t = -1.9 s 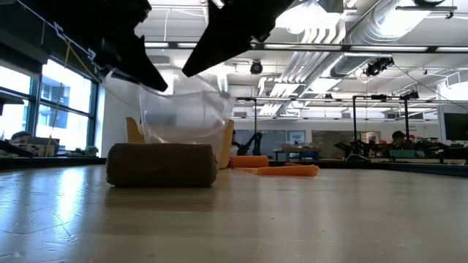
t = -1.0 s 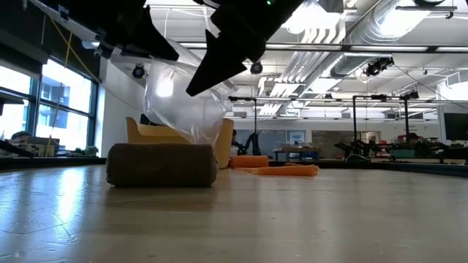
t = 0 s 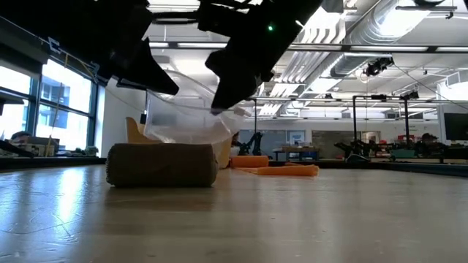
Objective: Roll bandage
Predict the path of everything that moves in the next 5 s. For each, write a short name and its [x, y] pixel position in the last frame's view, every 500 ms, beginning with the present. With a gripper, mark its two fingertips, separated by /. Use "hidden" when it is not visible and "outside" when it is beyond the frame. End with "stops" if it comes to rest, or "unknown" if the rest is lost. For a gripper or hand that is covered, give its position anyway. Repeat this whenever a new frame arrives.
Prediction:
clear plastic zip bag: [192, 111] [192, 108] [191, 105] [190, 103] [188, 104] [187, 105] [182, 107] [178, 110] [178, 115] [178, 119] [180, 122]
robot's left gripper: [178, 89]/[178, 89] [185, 84]/[192, 84] [188, 63]/[191, 70] [175, 55]/[177, 59] [184, 55]/[184, 55] [174, 95]/[174, 100] [150, 66]/[149, 65] [172, 66]/[173, 67] [163, 94]/[162, 98] [167, 91]/[168, 94] [152, 106]/[152, 107]
robot's right gripper: [215, 113]/[218, 109] [220, 116]/[220, 116] [229, 111]/[229, 111] [224, 113]/[224, 113] [219, 111]/[219, 111] [216, 107]/[216, 107] [212, 106]/[212, 106] [202, 103]/[202, 103] stops

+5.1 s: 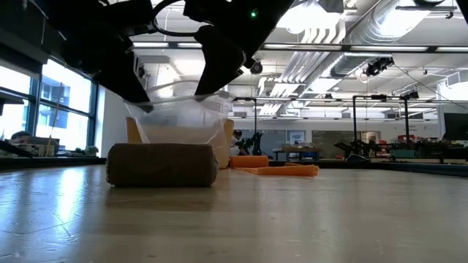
brown bandage roll: [162, 165] [162, 165] [162, 165] [173, 127] [185, 89] [198, 68] [202, 78] [194, 78] [195, 81] [188, 77] [192, 92]
clear plastic zip bag: [180, 123] [164, 139] [148, 142] [155, 136] [161, 130] [163, 118] [169, 103] [170, 100] [139, 88] [137, 91] [170, 114]
robot's left gripper: [152, 109]/[152, 109] [131, 137]/[131, 137] [117, 136]/[117, 136] [115, 138]/[115, 138] [119, 141]/[119, 141] [144, 110]/[144, 110] [161, 80]/[161, 80] [161, 80]/[161, 80] [174, 74]/[174, 74] [183, 71]/[183, 71] [164, 68]/[164, 68]
robot's right gripper: [198, 99]/[198, 99] [210, 85]/[213, 88] [196, 129]/[202, 134] [175, 157]/[179, 160] [205, 73]/[206, 74] [215, 63]/[216, 64] [223, 75]/[225, 75] [218, 89]/[220, 90] [201, 68]/[204, 70] [195, 68]/[202, 74] [187, 30]/[201, 52]

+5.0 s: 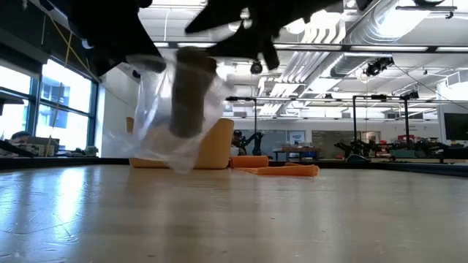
brown bandage roll: [192, 92] [174, 111] [156, 129] [159, 130] [177, 129] [178, 132] [175, 136] [151, 119] [123, 97] [124, 111] [133, 134]
clear plastic zip bag: [170, 114] [158, 111] [146, 109] [143, 103] [165, 109] [171, 111] [174, 113] [150, 100] [119, 82] [121, 94] [132, 113]
robot's left gripper: [164, 68]/[164, 68] [145, 29]/[145, 29] [129, 45]/[129, 45] [126, 47]/[126, 47] [123, 92]/[124, 87] [158, 35]/[150, 20] [198, 67]/[191, 63] [175, 68]/[168, 65] [160, 14]/[160, 14] [154, 77]/[154, 77] [166, 68]/[166, 68]
robot's right gripper: [187, 30]/[201, 52] outside [210, 77]/[217, 83] [193, 74]/[197, 78] [212, 43]/[212, 43] [211, 37]/[212, 37] [211, 36]/[211, 36] [211, 43]/[211, 43] [244, 20]/[244, 20] [210, 3]/[214, 11] [195, 30]/[204, 40]

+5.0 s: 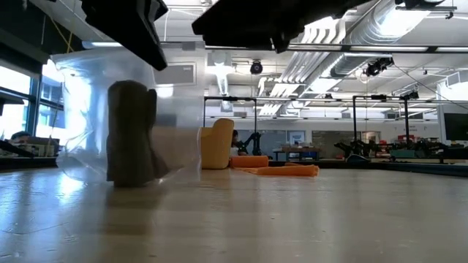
brown bandage roll: [133, 134] [142, 132] [159, 137] [169, 137] [172, 136] [176, 134] [178, 133] [177, 135] [178, 132] [175, 126] [175, 122]
clear plastic zip bag: [132, 113] [137, 113] [162, 115] [175, 121] [176, 117] [177, 114] [177, 112] [175, 115] [176, 108] [176, 102] [177, 98]
robot's left gripper: [166, 68]/[166, 68] [171, 60]/[171, 60] [150, 66]/[135, 63] [173, 17]/outside [215, 55]/[207, 40] [205, 53]/[194, 35] [194, 44]/[193, 43] [180, 64]/[180, 64] [193, 46]/[193, 46] [200, 35]/[200, 35] [197, 31]/[197, 31]
robot's right gripper: [195, 30]/[204, 40] [191, 36]/[194, 40] [209, 49]/[209, 49] [218, 58]/[218, 59] [217, 53]/[217, 53] [218, 26]/[218, 26] [218, 27]/[218, 27] [222, 9]/[225, 16] [221, 12]/[223, 21] [208, 19]/[209, 20] outside/[205, 4]

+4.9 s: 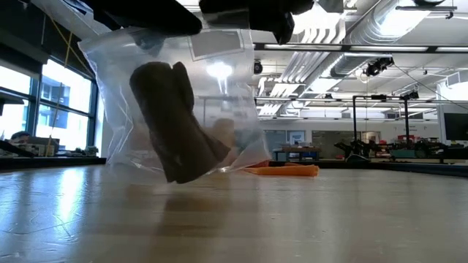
brown bandage roll: [175, 122] [173, 124] [171, 126] [172, 129] [173, 130] [170, 129] [170, 128] [170, 128] [170, 129] [170, 130] [162, 126]
clear plastic zip bag: [177, 97] [175, 99] [174, 101] [175, 102] [176, 101] [173, 102] [173, 102] [174, 101] [174, 101] [173, 103] [166, 102]
robot's left gripper: [198, 27]/[198, 27] [196, 31]/[196, 31] [195, 29]/[195, 29] [209, 25]/[202, 8] [222, 17]/[220, 11] [204, 23]/[203, 21] [184, 18]/[181, 15] [208, 9]/outside [216, 18]/[214, 12] [206, 21]/[206, 20] [171, 30]/[169, 28]
robot's right gripper: [202, 7]/[207, 21] [217, 13]/[221, 30] [217, 12]/[217, 12] [220, 19]/[220, 19] stops

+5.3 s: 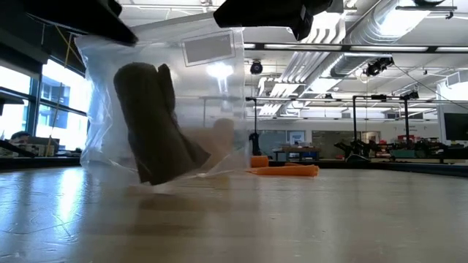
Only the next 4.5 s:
brown bandage roll: [156, 123] [148, 118] [161, 123] [164, 123] [156, 106] [172, 82] [196, 114] hidden hidden hidden
clear plastic zip bag: [162, 102] [157, 95] [164, 97] [167, 98] [165, 88] [182, 75] [197, 110] hidden hidden hidden
robot's left gripper: [131, 43]/[129, 41] [94, 42]/[91, 40] [106, 18]/outside [136, 53]/[124, 46] [138, 49]/[138, 49] [174, 39]/[174, 39] [187, 83]/[187, 83] [227, 115]/[233, 112] [236, 69]/[242, 59] [182, 71]/[183, 61]
robot's right gripper: [219, 18]/[219, 18] [219, 18]/[219, 18] [220, 19]/[220, 19] [219, 16]/[219, 16] [223, 28]/[224, 31] [283, 45]/[287, 55] [311, 29]/[315, 42] [317, 4]/[321, 23] outside/[334, 18] outside

